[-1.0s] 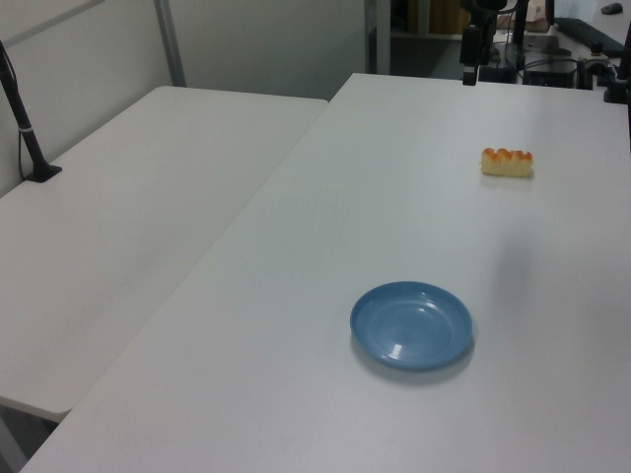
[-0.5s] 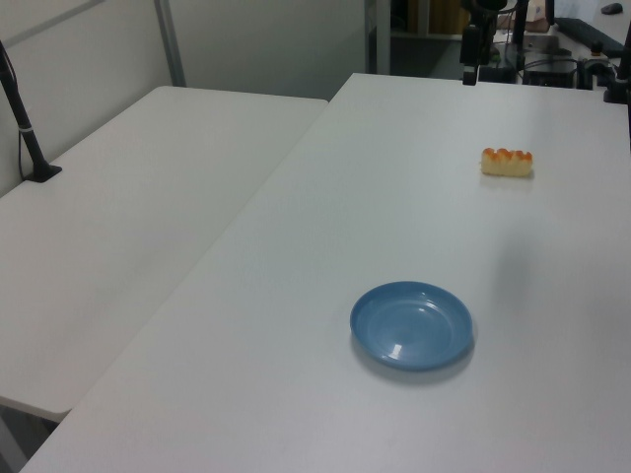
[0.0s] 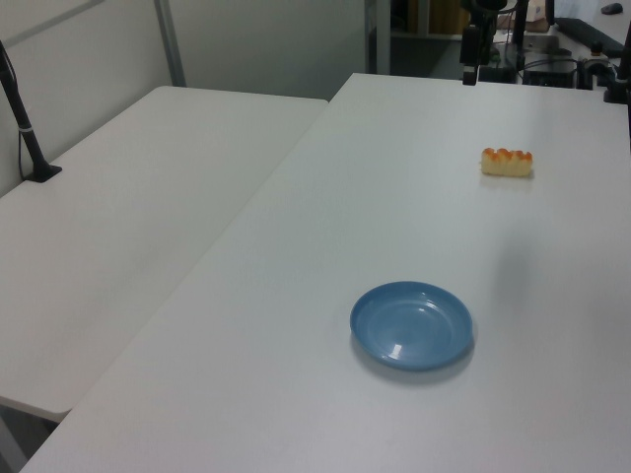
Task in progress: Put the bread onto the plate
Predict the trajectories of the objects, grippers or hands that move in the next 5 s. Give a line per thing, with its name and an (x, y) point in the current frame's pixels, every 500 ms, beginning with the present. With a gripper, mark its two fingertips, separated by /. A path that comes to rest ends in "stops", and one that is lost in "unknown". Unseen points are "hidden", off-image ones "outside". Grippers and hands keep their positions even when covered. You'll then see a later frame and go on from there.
yellow bread with orange top: (507, 163) (507, 163) (507, 163) (507, 163) (507, 163) (507, 163) (507, 163) (507, 163) (507, 147) (500, 103) (467, 111)
gripper: (482, 66)/(470, 85) (487, 63)/(476, 82) (514, 40)/(505, 57) (528, 52)/(520, 68) (516, 128)/(512, 149) (512, 144)/(509, 164) (509, 151)/(506, 171) (507, 161)/(506, 170) (508, 144)/(507, 153) (502, 100)/(500, 108) (467, 111)/(464, 120)

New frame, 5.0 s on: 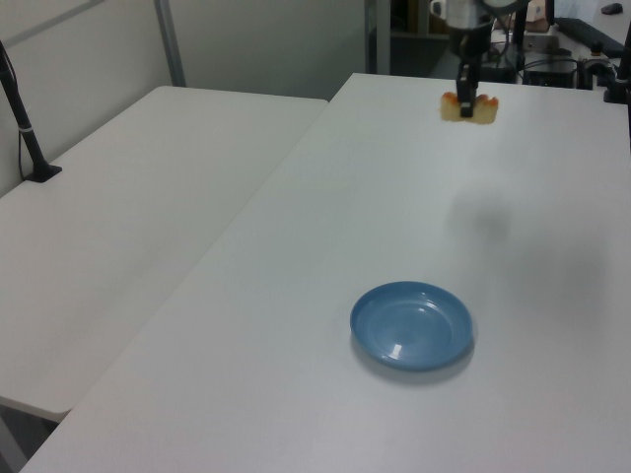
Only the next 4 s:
yellow bread with orange top: (469, 108) (440, 152) (420, 236) (405, 295) (405, 314) (401, 323) stops
gripper: (470, 109)/(467, 117) (442, 151)/(438, 161) (421, 233)/(415, 245) (406, 300)/(399, 313) (410, 312)/(402, 329) (405, 297)/(389, 329) (396, 236)/(380, 265) (457, 109)/(451, 133) (492, 58)/(487, 78)

